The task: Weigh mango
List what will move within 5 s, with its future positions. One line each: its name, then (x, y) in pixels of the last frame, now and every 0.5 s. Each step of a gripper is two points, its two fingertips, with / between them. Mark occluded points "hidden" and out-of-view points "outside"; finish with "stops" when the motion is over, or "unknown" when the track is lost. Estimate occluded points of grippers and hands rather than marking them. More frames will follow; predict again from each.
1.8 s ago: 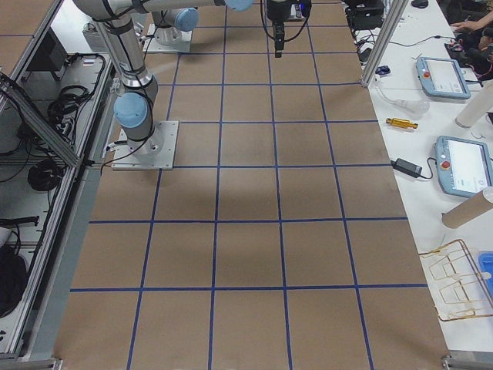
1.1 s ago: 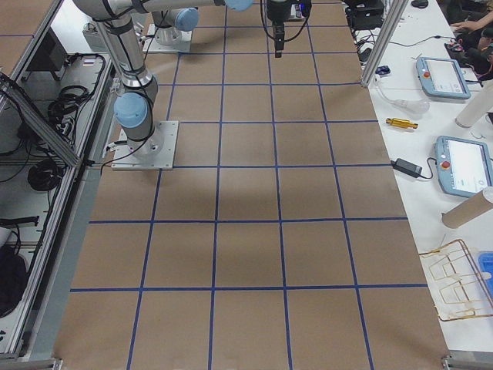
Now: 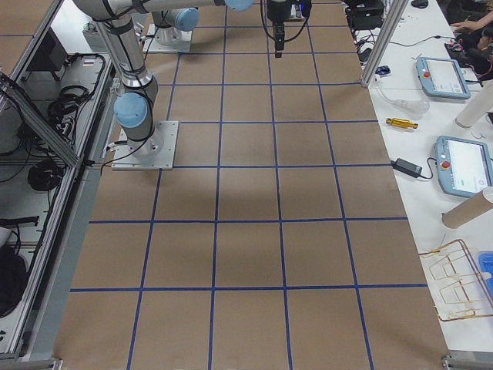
robot's left gripper: outside outside outside outside (285, 7)/(276, 7) (285, 11)/(277, 11) (288, 8)/(274, 9) outside outside outside outside

